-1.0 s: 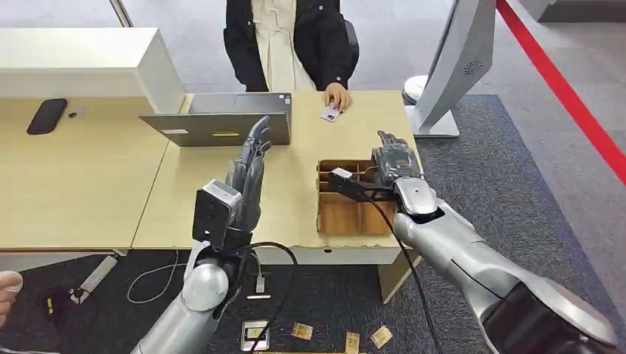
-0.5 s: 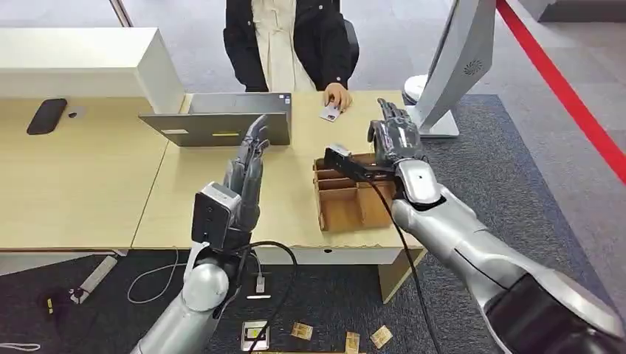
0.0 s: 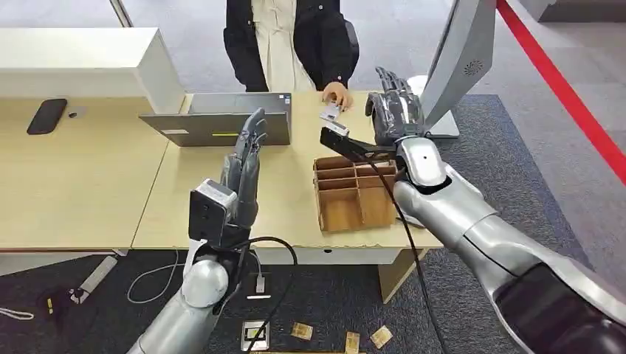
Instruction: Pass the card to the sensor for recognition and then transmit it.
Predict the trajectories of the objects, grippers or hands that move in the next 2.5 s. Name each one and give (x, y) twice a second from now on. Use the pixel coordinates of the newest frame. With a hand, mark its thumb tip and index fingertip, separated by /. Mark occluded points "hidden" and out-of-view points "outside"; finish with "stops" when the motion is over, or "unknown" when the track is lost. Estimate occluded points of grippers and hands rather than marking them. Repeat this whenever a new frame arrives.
left robot hand: (265, 136)/(262, 110) (275, 121)/(275, 95) (279, 121)/(280, 95) (284, 120)/(285, 95) (279, 120)/(280, 95) (270, 125)/(270, 98)
right robot hand: (371, 97)/(379, 68) (345, 74)/(350, 44) (347, 74)/(352, 44) (349, 73)/(354, 45) (351, 66)/(354, 38) (356, 76)/(357, 46)
seated person's hand: (325, 102)/(336, 106) (321, 66)/(333, 70) (328, 74)/(339, 78) (335, 81)/(345, 86) (335, 66)/(344, 72) (334, 81)/(341, 89)

